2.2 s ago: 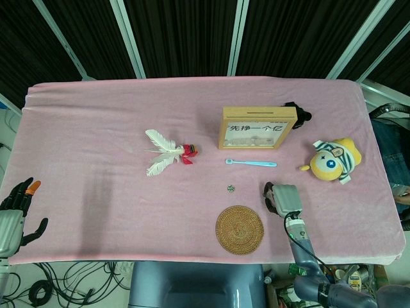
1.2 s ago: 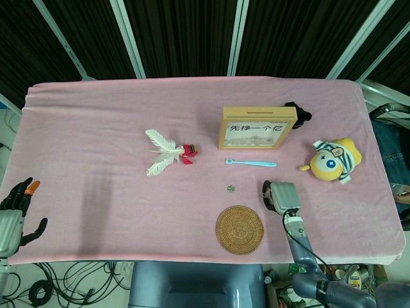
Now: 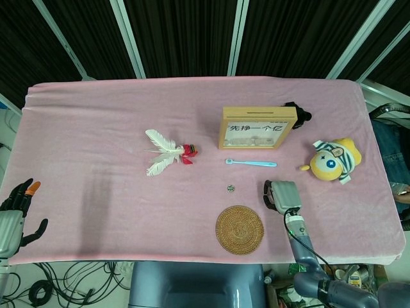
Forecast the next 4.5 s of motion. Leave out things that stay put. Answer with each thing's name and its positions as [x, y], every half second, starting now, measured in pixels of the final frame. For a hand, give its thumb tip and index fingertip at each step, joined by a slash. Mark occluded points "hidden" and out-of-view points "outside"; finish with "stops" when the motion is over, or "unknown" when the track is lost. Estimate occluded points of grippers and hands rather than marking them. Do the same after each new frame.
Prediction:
small silver coin: [266, 194] [264, 187] [265, 148] [249, 119] [248, 110] [254, 111] [257, 112] [259, 112] hidden hidden
right robot hand: [265, 196]/[265, 193] [263, 189]/[263, 185] [265, 150]/[265, 146] [249, 121]/[249, 117] [247, 113]/[247, 108] [254, 113]/[254, 108] [257, 114]/[257, 109] [259, 114]/[257, 104] [274, 124]/[271, 102] [296, 142]/[296, 112]

